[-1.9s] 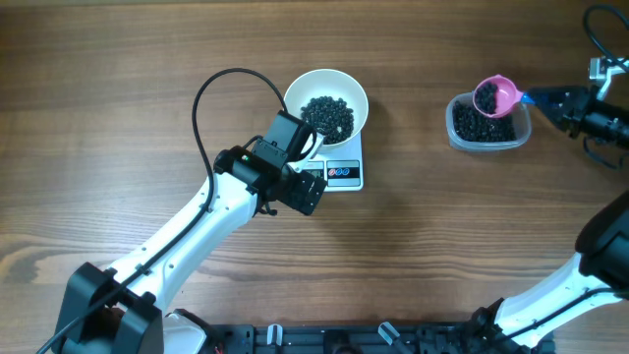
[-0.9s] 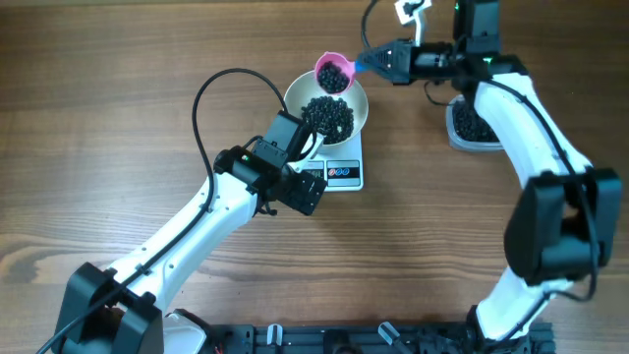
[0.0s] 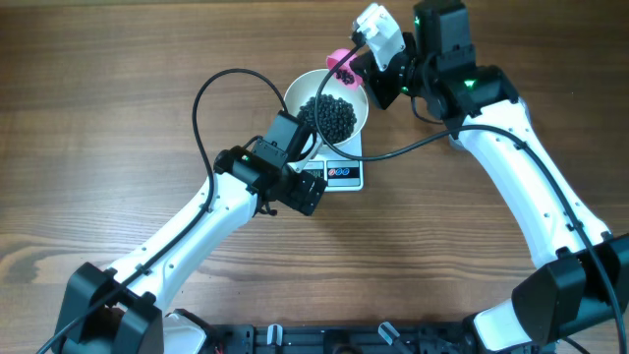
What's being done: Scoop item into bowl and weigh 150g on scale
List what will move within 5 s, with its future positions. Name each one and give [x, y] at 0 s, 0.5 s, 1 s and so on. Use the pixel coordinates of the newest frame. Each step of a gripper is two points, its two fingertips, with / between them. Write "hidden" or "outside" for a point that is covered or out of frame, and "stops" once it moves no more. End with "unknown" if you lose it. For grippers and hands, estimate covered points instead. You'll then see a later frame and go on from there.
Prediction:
pink scoop with blue handle: [348, 68] [337, 75] [414, 83] [479, 104] [508, 122] [495, 124] [513, 120] [520, 104] [462, 92] [378, 88] [371, 76]
robot's right gripper: [353, 65]/[354, 64] [339, 74]/[340, 73] [368, 60]/[369, 59] [526, 95]/[527, 95] [497, 111]/[498, 111] [498, 114]/[498, 114] [533, 113]/[533, 113] [544, 101]/[545, 102] [486, 86]/[486, 86] [399, 75]/[399, 76] [354, 62]/[354, 61]

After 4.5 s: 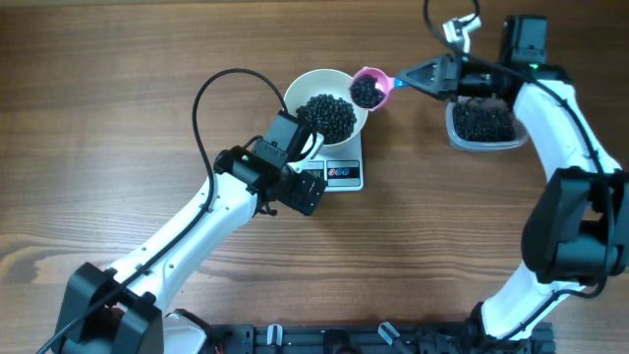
pink scoop with blue handle: [378, 88] [371, 76] [363, 65] [355, 54] [409, 69] [463, 83] [517, 97] [507, 120] [491, 119] [505, 121] [522, 100]
robot's right gripper: [399, 75]/[399, 76] [354, 62]/[354, 61] [341, 77]/[341, 76] [364, 52]/[365, 51] outside [470, 47]/[471, 47] [526, 86]/[527, 86] [504, 102]/[505, 102] [476, 109]/[477, 108] [525, 117]/[526, 117] [546, 102]/[546, 103]

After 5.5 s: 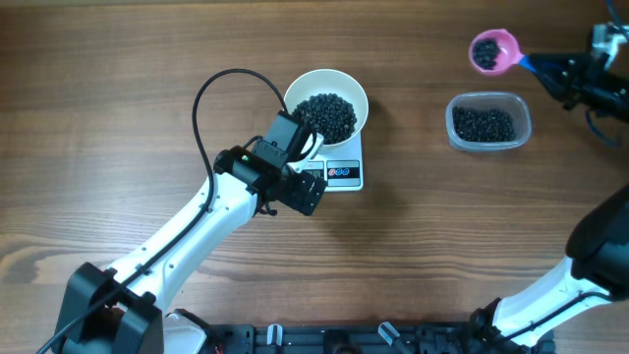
pink scoop with blue handle: [502, 54] [414, 52] [349, 74] [352, 49] [354, 51] [354, 51] [350, 62] [345, 82] [343, 89] [338, 102] [331, 119]
robot's right gripper: [527, 58]/[527, 58] [435, 51]/[435, 51] [360, 70]/[361, 69] [362, 52]/[362, 51] [371, 48]/[371, 48] [371, 48]/[371, 48] [358, 67]/[359, 67] [356, 82]/[356, 82] [347, 86]/[348, 85] [348, 103]/[349, 102] [344, 111]/[344, 111]

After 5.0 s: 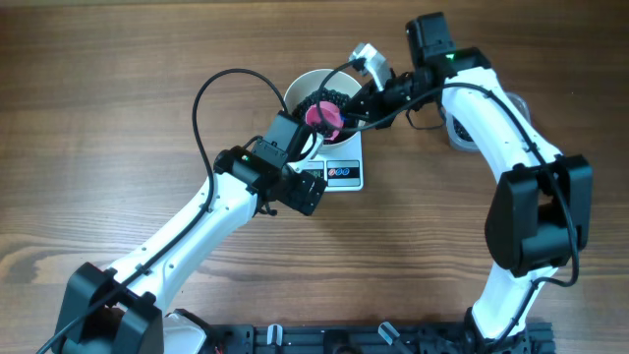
pink scoop with blue handle: [331, 119] [343, 88] [343, 88] [343, 92] [339, 91] [333, 98] [339, 103] [355, 62] [368, 53] [376, 47] [375, 48]
robot's right gripper: [344, 111]/[344, 111] [360, 81]/[361, 81] [361, 80]/[361, 80] [353, 86]/[353, 86] [350, 86]/[351, 86] [346, 101]/[347, 100] [354, 105]/[354, 104] [375, 64]/[376, 63] [389, 52]/[390, 52] [390, 47]/[391, 47] [399, 44]/[399, 44]

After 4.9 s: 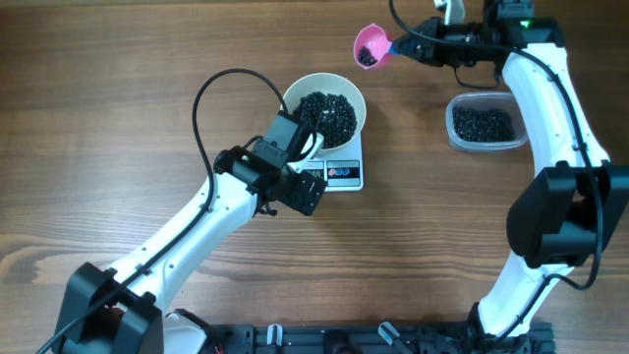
pink scoop with blue handle: [378, 46] [361, 55] [343, 64] [338, 86] [334, 107] [336, 101] [340, 82] [340, 77] [414, 67] [515, 106] [519, 103]
robot's right gripper: [396, 46]/[396, 46] [396, 28]/[397, 28] [357, 63]/[358, 63] [348, 80]/[349, 79] [345, 106]/[346, 106] [351, 94]/[351, 94] [361, 78]/[361, 78] [361, 74]/[361, 73] [436, 57]/[436, 57] [545, 118]/[546, 118] [525, 93]/[526, 93]

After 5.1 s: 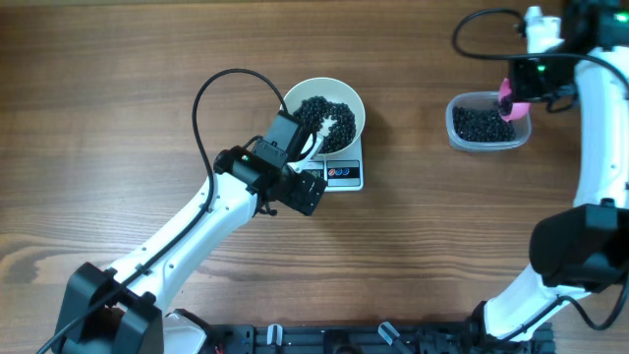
pink scoop with blue handle: [515, 99] [526, 92] [353, 35] [332, 76] [323, 97] [323, 104] [332, 104] [331, 95] [335, 97] [339, 94] [333, 115]
robot's right gripper: [519, 93]/[520, 92] [517, 77]/[518, 77] [370, 38]/[371, 38] [338, 85]/[339, 85] [334, 94]/[334, 94] [333, 108]/[333, 107] [351, 93]/[351, 93] [347, 84]/[348, 84] [346, 93]/[346, 93] [352, 87]/[352, 87] [345, 109]/[346, 108]

